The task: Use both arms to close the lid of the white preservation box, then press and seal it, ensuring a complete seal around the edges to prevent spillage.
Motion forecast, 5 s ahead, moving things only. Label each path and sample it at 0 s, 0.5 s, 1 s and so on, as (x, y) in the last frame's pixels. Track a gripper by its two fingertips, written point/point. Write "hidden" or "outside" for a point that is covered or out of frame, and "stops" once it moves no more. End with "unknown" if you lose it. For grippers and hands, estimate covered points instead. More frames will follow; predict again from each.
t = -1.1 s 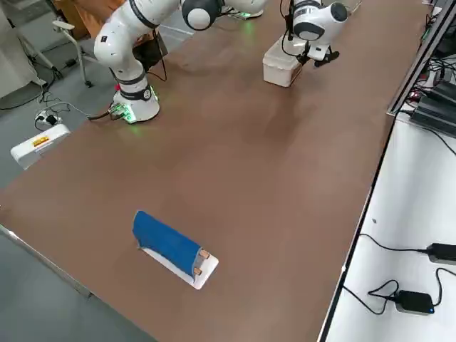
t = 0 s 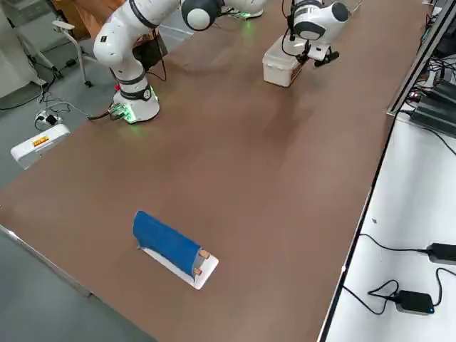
black robot gripper: (303, 64)/(299, 58) (302, 64)/(298, 59) (302, 65)/(297, 59) (301, 65)/(297, 59) (305, 61)/(300, 55) (312, 55)/(305, 47) (304, 54)/(297, 45) (277, 62)/(270, 51) (249, 69)/(243, 58) (247, 67)/(251, 53) (246, 64)/(259, 48)

